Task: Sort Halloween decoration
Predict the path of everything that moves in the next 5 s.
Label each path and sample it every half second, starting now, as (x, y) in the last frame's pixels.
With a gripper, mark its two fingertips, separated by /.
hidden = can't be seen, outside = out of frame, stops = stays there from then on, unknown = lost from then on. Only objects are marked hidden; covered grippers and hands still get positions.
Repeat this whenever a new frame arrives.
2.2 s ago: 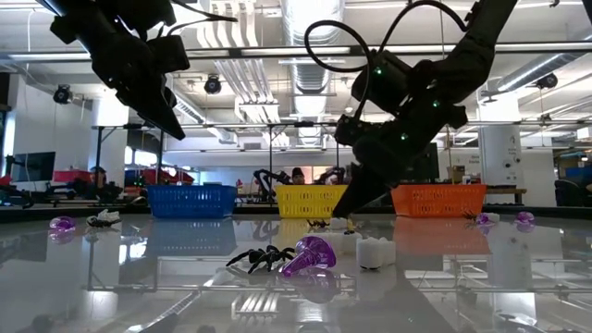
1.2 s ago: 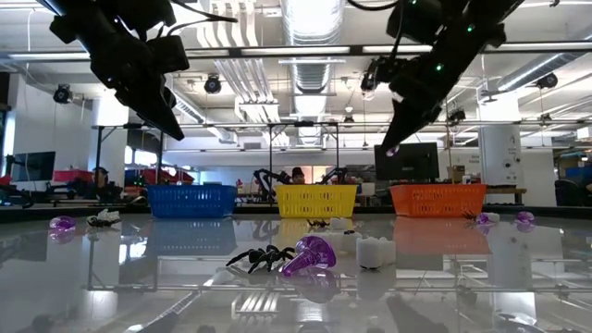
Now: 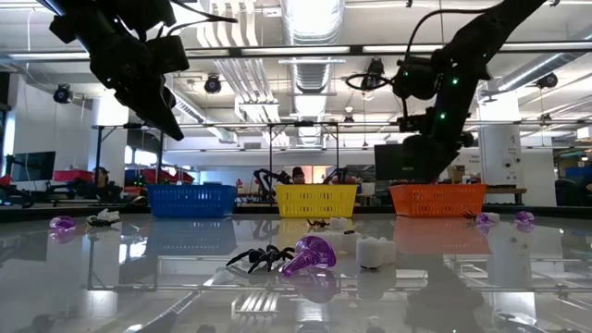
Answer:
robot's left gripper: (179, 138)/(176, 135) (179, 138)/(176, 135) (152, 144)/(148, 134) (94, 179)/(84, 168) (30, 213)/(13, 202) outside outside outside outside outside outside
robot's right gripper: (429, 187)/(429, 186) (423, 184)/(427, 182) (419, 176)/(424, 174) (419, 176)/(424, 174) (418, 176)/(424, 174) (415, 178)/(421, 177) stops

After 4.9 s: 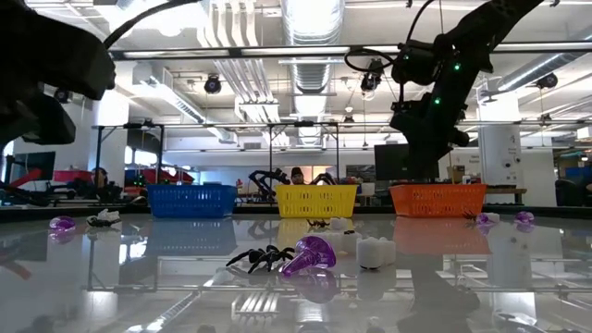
black toy spider: hidden (61, 191) (118, 166) (157, 155) (169, 164) (180, 174) (187, 179) hidden hidden hidden hidden
robot's left gripper: outside (66, 189)/(66, 189) (136, 164)/(136, 164) (170, 147)/(170, 147) (182, 160)/(182, 160) (181, 177)/(181, 177) (185, 179)/(185, 181) (182, 169)/(183, 170) (188, 162)/(187, 161) (195, 155)/(193, 154) (197, 154)/(196, 153)
robot's right gripper: (411, 177)/(417, 177) (414, 179)/(420, 179) (415, 180)/(420, 181) (415, 177)/(419, 178) (417, 174)/(421, 176) (418, 174)/(421, 176) (417, 174)/(421, 176) (415, 173)/(418, 175) (408, 166)/(412, 170) (397, 184)/(395, 189) (351, 182)/(346, 187)

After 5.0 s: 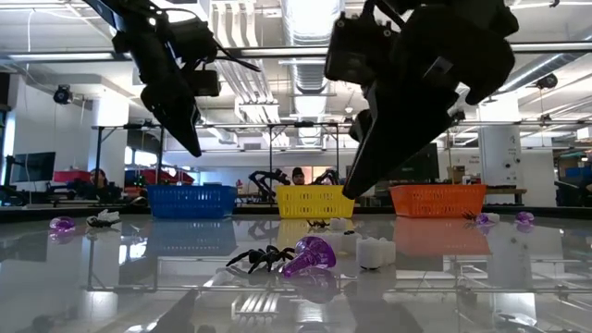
white ghost toy: (335, 243) (335, 243) (335, 243) (329, 236) (322, 227) (326, 176) hidden hidden (329, 179) hidden hidden
robot's left gripper: (197, 154)/(196, 153) (195, 155)/(194, 154) (194, 155)/(193, 153) (193, 155)/(192, 154) (194, 155)/(192, 154) (193, 155)/(192, 154) (189, 157)/(187, 155) (189, 156)/(187, 154) (189, 156)/(188, 154) (187, 157)/(186, 155) (153, 167)/(150, 163)
robot's right gripper: (351, 182)/(346, 187) (336, 161)/(331, 172) (325, 207)/(326, 214) (336, 246)/(337, 249) (332, 230)/(332, 231) (320, 155)/(321, 155) (312, 163)/(312, 163) (323, 170)/(323, 170) (327, 174)/(330, 174) (330, 170)/(337, 170) (362, 142)/(367, 144)

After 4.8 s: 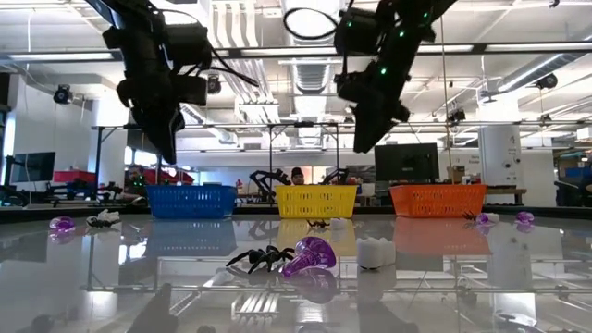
robot's left gripper: (169, 162)/(167, 160) (150, 166)/(145, 163) (96, 178)/(90, 174) outside outside outside outside outside (22, 175)/(22, 175) (155, 154)/(155, 154) (239, 133)/(239, 133)
robot's right gripper: (357, 153)/(363, 154) (364, 141)/(369, 142) (381, 155)/(385, 156) (395, 169)/(399, 170) (394, 162)/(400, 164) (400, 154)/(405, 158) (400, 154)/(405, 157) (398, 154)/(403, 157) (395, 153)/(400, 156) stops

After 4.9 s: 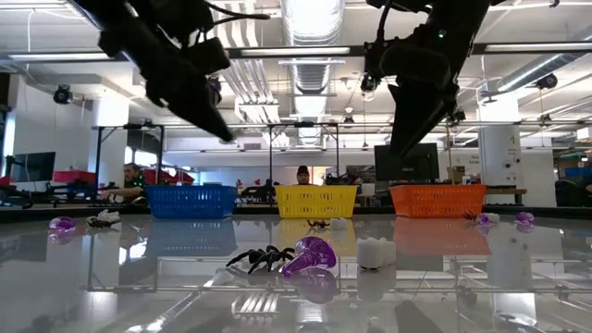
robot's left gripper: (230, 138)/(230, 138) (262, 141)/(262, 141) (290, 164)/(290, 164) (295, 164)/(295, 164) (266, 179)/(264, 176) (239, 181)/(234, 176) (221, 167)/(212, 159) (188, 163)/(173, 153) (159, 171)/(144, 164) stops
robot's right gripper: (394, 152)/(399, 154) (387, 148)/(392, 151) (388, 148)/(393, 151) (388, 148)/(393, 151) (414, 156)/(418, 157) (449, 151)/(455, 151) (548, 129)/(551, 136) outside outside outside outside

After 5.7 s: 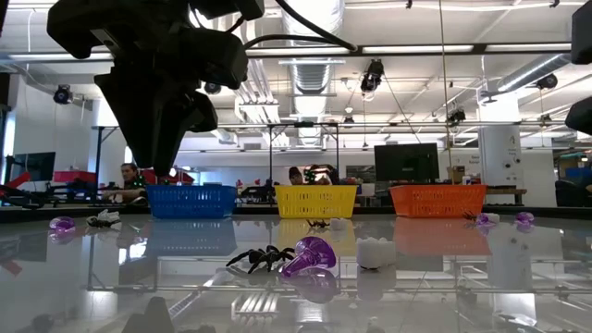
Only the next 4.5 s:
purple translucent ring: hidden hidden (482, 146) (440, 139) (436, 145) (431, 151) (428, 157) (431, 167) (433, 177) hidden
robot's left gripper: (157, 172)/(144, 165) (157, 172)/(144, 165) (158, 172)/(145, 165) (145, 173)/(130, 167) (148, 175)/(133, 171) (153, 176)/(137, 173) (147, 176)/(132, 173) (142, 176)/(129, 174) (144, 177)/(131, 175) (139, 177)/(126, 175)
robot's right gripper: outside outside (486, 141)/(486, 141) (444, 135)/(444, 135) (424, 109)/(424, 109) (431, 131)/(431, 131) (433, 164)/(433, 164) (437, 176)/(437, 176) (436, 177)/(436, 177) (438, 176)/(442, 175)

